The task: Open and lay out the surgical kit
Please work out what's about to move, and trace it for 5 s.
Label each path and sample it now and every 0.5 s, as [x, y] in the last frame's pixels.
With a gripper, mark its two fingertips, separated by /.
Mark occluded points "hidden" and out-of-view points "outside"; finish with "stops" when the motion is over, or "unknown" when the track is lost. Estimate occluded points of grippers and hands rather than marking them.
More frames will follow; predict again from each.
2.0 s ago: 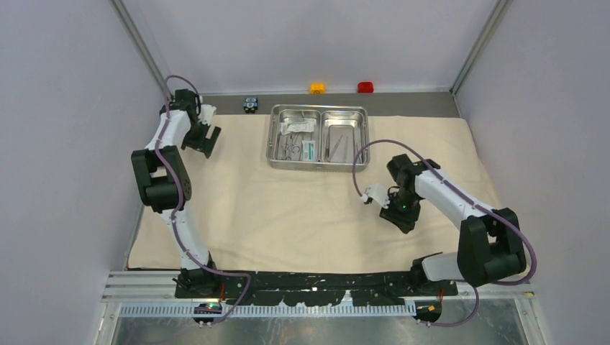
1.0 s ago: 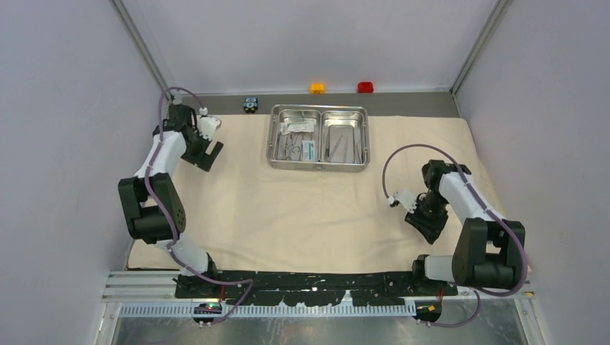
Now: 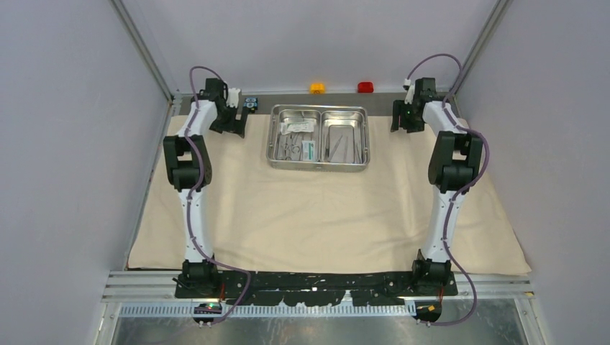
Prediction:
robot's left gripper: [223, 133]/[244, 136] [223, 136]/[245, 138] [228, 136]/[239, 137] [236, 137]/[237, 137] [232, 137]/[233, 137] [232, 136]/[232, 137] [229, 136]/[230, 136] [229, 135]/[230, 135] [229, 134]/[229, 134] [227, 132]/[228, 132] [222, 131]/[228, 131]
robot's right gripper: [391, 131]/[405, 131] [393, 131]/[404, 132] [400, 132]/[400, 132] [400, 132]/[400, 132] [399, 130]/[399, 130] [400, 129]/[400, 129] [398, 128]/[398, 128] [398, 127]/[398, 127] [398, 127]/[398, 127] [402, 121]/[402, 121] [404, 120]/[406, 120]

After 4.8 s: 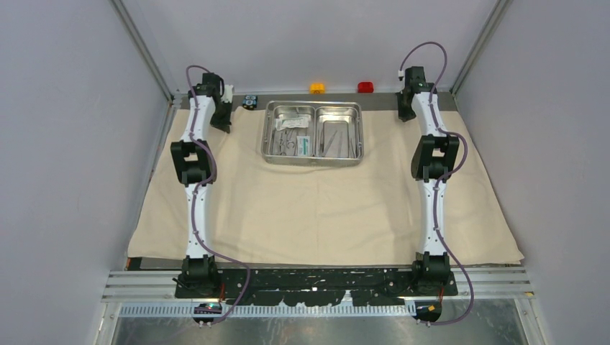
robot's left gripper: [227, 132]/[228, 132] [202, 130]/[218, 133] [181, 135]/[199, 137] [177, 151]/[202, 156] [193, 190]/[213, 199] [191, 195]/[211, 207] [187, 201]/[205, 216] [241, 152]/[257, 167] [320, 140]/[333, 153] [337, 149]/[346, 163] [339, 158]/[344, 167]
robot's right gripper: [404, 120]/[404, 120] [415, 126]/[420, 126] [429, 138]/[437, 138] [417, 161]/[431, 157] [390, 212]/[397, 203] [399, 231]/[402, 220] [404, 240]/[405, 229] [384, 214]/[389, 204] [376, 202]/[382, 194] [377, 204]/[382, 197] [376, 209]/[380, 204]

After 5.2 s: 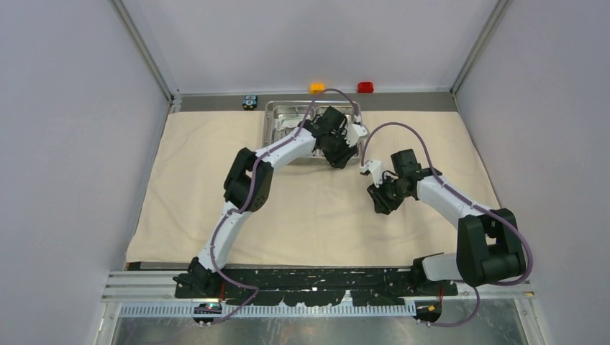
robot's right gripper: [376, 210]/[380, 205] [374, 217]/[377, 212] [374, 223]/[374, 219] [378, 235]/[378, 233] [371, 224]/[371, 222] [372, 201]/[374, 199] [362, 193]/[364, 189] [368, 201]/[368, 200] [371, 214]/[371, 214] [375, 233]/[375, 233] [378, 240]/[378, 240]

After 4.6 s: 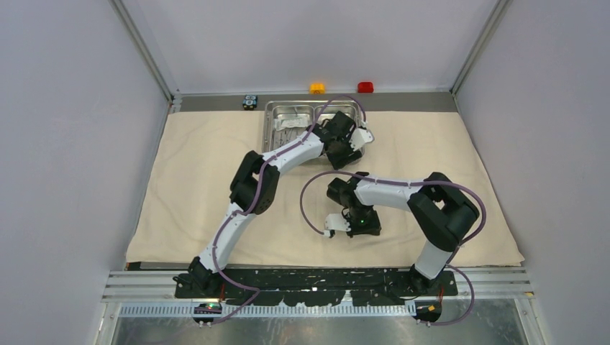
robot's left gripper: [336, 154]/[343, 167] [336, 153]/[343, 167] [335, 155]/[342, 172] [324, 155]/[334, 174] [258, 154]/[275, 169] [238, 156]/[257, 168] [235, 154]/[254, 166] [228, 154]/[247, 166] [225, 160]/[242, 174] [263, 174]/[276, 183] [278, 173]/[290, 180]
robot's right gripper: [376, 234]/[376, 234] [373, 239]/[373, 239] [375, 191]/[376, 189] [376, 179]/[380, 176] [327, 180]/[328, 178] [315, 177]/[315, 177] [311, 189]/[311, 189] [311, 217]/[311, 217] [319, 240]/[319, 240] [332, 191]/[332, 191] [336, 190]/[336, 190]

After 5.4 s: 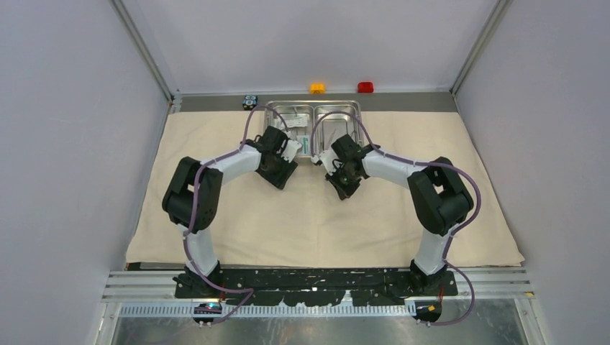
robot's left gripper: [272, 180]/[283, 187] [258, 199]/[267, 209] [236, 215]/[243, 229] [219, 226]/[223, 243] [212, 212]/[218, 232] [204, 201]/[214, 219] [190, 196]/[202, 211] [178, 197]/[193, 208] [166, 214]/[182, 222] [162, 226]/[176, 235] [153, 230]/[167, 241]
robot's right gripper: [341, 198]/[341, 198] [359, 222]/[359, 222] [382, 239]/[382, 239] [400, 244]/[400, 244] [409, 223]/[409, 223] [423, 238]/[423, 238] [437, 247]/[437, 247] [430, 206]/[431, 206] [435, 206]/[435, 206] [439, 211]/[439, 210] [445, 215]/[445, 215]

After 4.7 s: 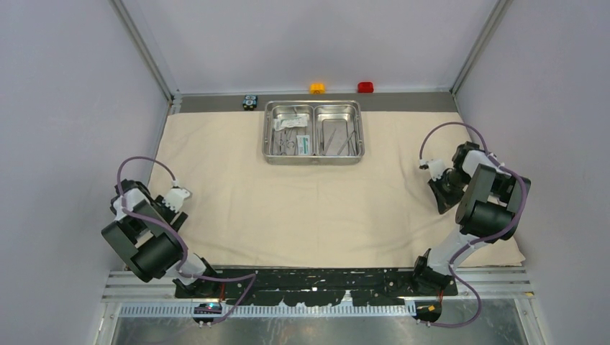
steel two-compartment instrument tray: [313, 132] [313, 132] [313, 132] [313, 132] [313, 132] [310, 134] [283, 135] [260, 136] stops
robot's left gripper: [160, 230]/[174, 240] [138, 219]/[154, 230] [161, 179]/[183, 189] [229, 127]/[249, 133] [259, 126]/[273, 127] [264, 128]/[269, 128] [238, 131]/[242, 131] [211, 134]/[215, 134] [216, 117]/[234, 122] [244, 116]/[257, 126] [239, 124]/[251, 134]
robot's right gripper: [441, 212]/[441, 212] [447, 216]/[447, 216] [430, 177]/[442, 173] [374, 137]/[386, 133] [374, 138]/[386, 135] [374, 140]/[387, 138] [376, 142]/[388, 140] [375, 146]/[387, 143] [374, 151]/[385, 149] stops

